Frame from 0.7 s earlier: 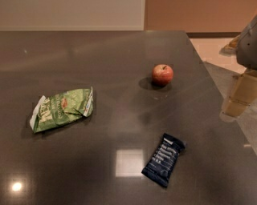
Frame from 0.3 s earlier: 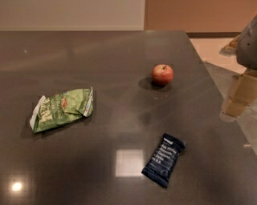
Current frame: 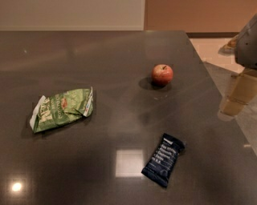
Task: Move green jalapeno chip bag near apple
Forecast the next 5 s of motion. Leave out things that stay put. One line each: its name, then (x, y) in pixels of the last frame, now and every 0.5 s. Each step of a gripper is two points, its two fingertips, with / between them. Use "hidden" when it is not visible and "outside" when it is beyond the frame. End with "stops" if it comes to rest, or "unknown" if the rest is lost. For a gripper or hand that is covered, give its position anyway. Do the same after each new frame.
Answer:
green jalapeno chip bag: (62, 110) (62, 110) (62, 110) (62, 110) (62, 110) (62, 110) (62, 110) (62, 110) (61, 110) (66, 106) (80, 98)
robot gripper: (224, 118)/(220, 52) (174, 107)/(171, 51) (142, 105)/(140, 55) (120, 108)/(119, 61) (98, 111)/(98, 66) (88, 116)/(89, 72) (79, 120)/(80, 78) (75, 122)/(76, 85) (71, 120)/(72, 97) (76, 112)/(76, 100) (89, 98)/(88, 88)

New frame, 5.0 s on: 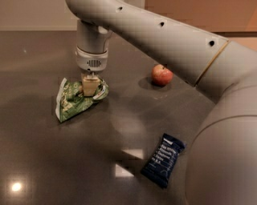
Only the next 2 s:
green jalapeno chip bag: (80, 98) (94, 90) (105, 84) (115, 79) (123, 74)
robot gripper: (89, 98)/(88, 88) (101, 90)/(100, 80) (112, 84)/(111, 75) (122, 79)/(121, 71) (130, 75)/(129, 67)

